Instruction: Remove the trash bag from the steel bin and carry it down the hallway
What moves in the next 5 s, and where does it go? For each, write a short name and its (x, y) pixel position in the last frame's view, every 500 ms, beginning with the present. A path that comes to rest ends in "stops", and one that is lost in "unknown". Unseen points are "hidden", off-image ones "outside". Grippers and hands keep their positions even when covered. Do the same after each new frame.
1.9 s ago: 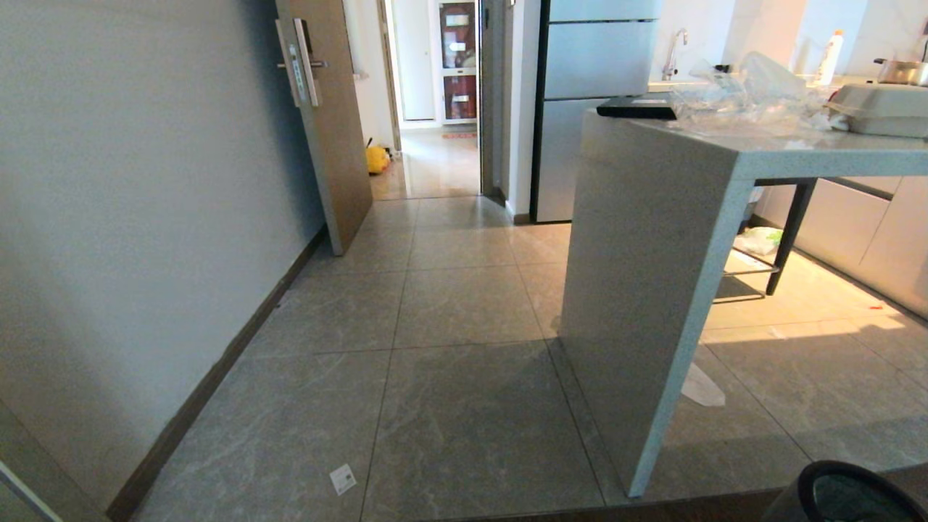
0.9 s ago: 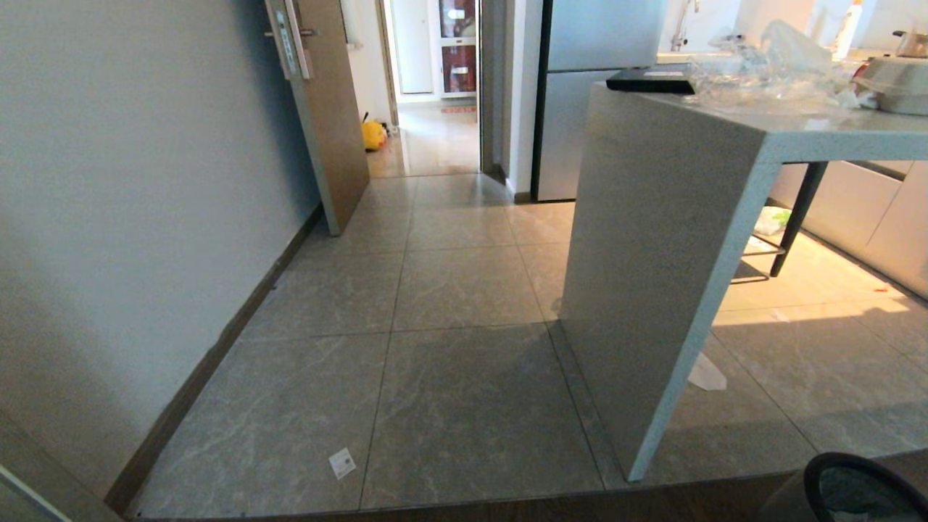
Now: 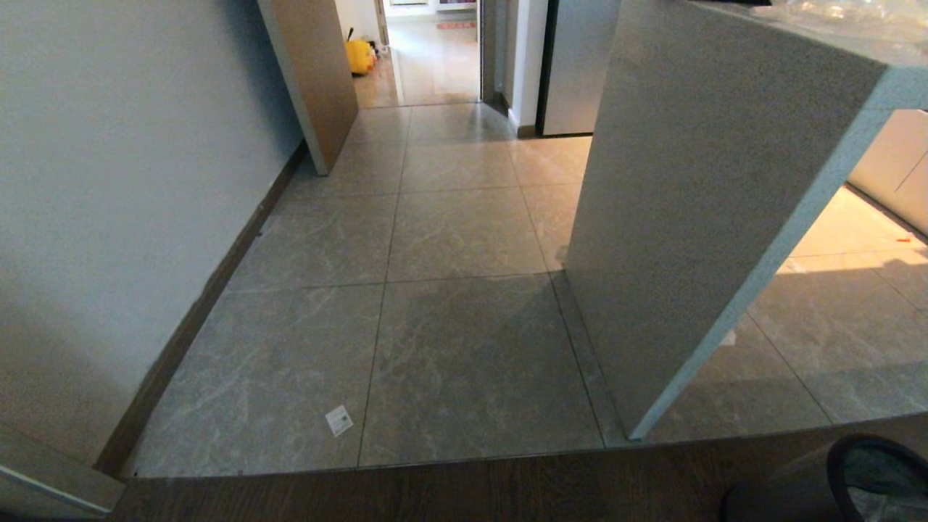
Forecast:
steel bin outer shell with black rim: (838, 494) (838, 488) (838, 484) (835, 484) (818, 483) stops
dark inner bin with base: (832, 499) (832, 492) (832, 489) (828, 489) (811, 488) stops
white plastic trash bag: (884, 494) (895, 488) (901, 484) (897, 485) (879, 486) stops

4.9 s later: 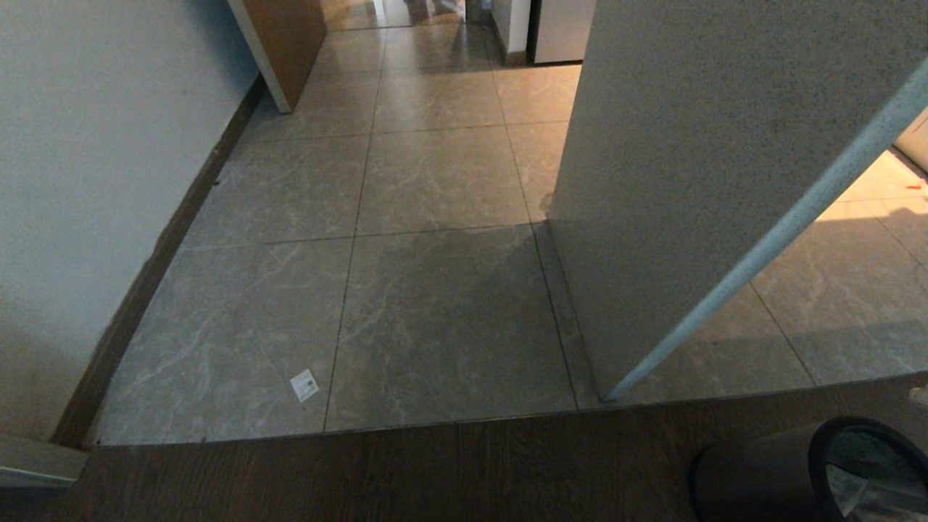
steel bin outer shell with black rim: (815, 480) (815, 480) (815, 480) (815, 480) (815, 480) (817, 478) (822, 473) (826, 468) (832, 464) (840, 460) (848, 456)
dark inner bin with base: (806, 484) (806, 484) (806, 484) (806, 484) (806, 484) (808, 483) (812, 480) (817, 477) (821, 476) (825, 476) (828, 477)
white plastic trash bag: (874, 483) (874, 483) (874, 483) (874, 483) (874, 483) (875, 481) (877, 477) (879, 472) (883, 468) (888, 465) (894, 462)

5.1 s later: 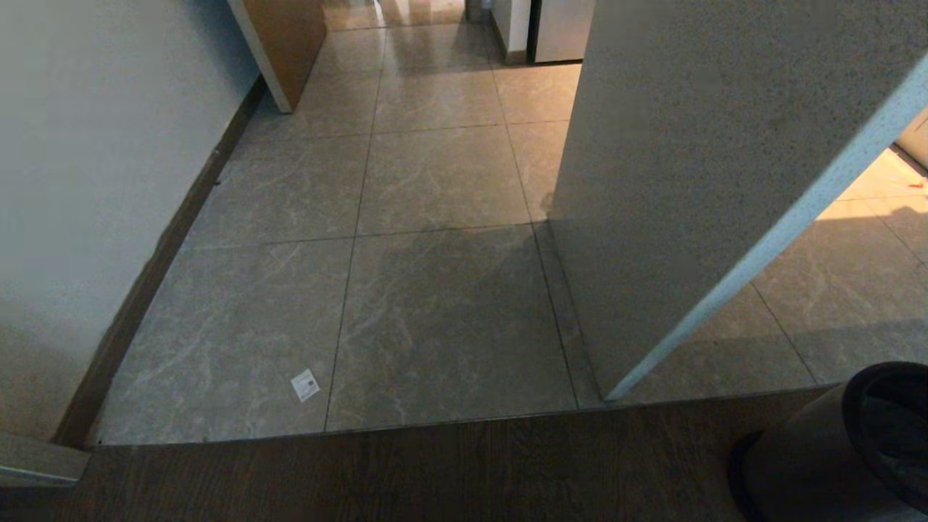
steel bin outer shell with black rim: (850, 455) (857, 458) (869, 452) (886, 441) (896, 429) (906, 417) hidden hidden hidden hidden hidden

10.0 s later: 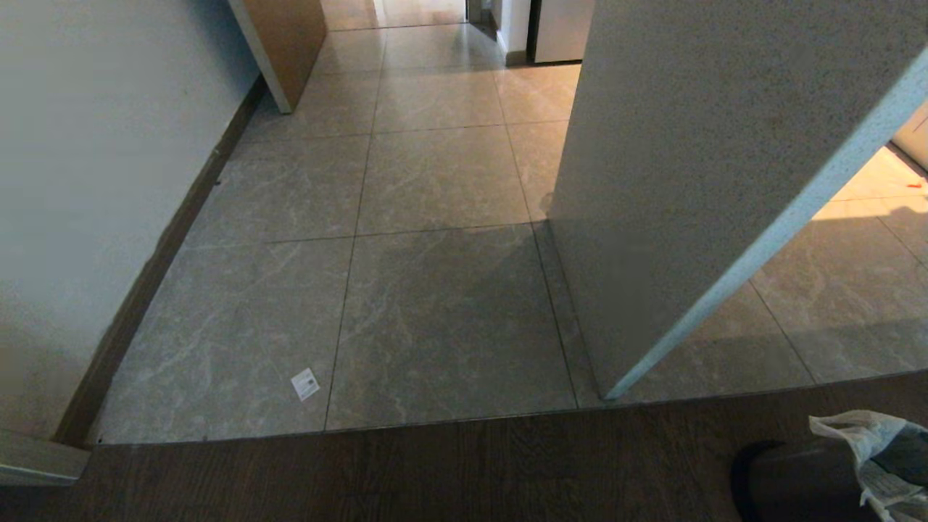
robot's right gripper: outside outside outside outside outside outside outside outside (915, 460) (903, 447) (913, 434)

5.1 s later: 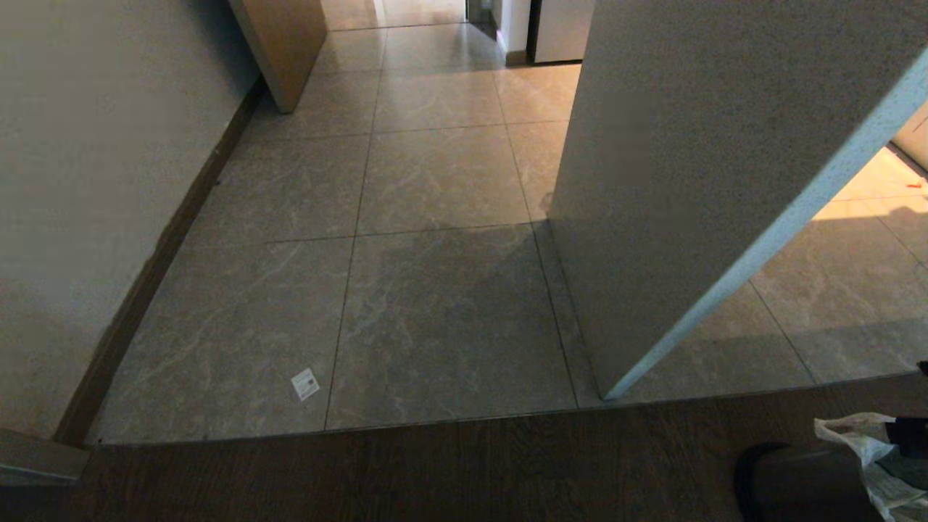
robot's right gripper: (912, 432) (916, 455) (921, 465) outside outside outside outside outside (916, 472) (902, 457) (895, 460)

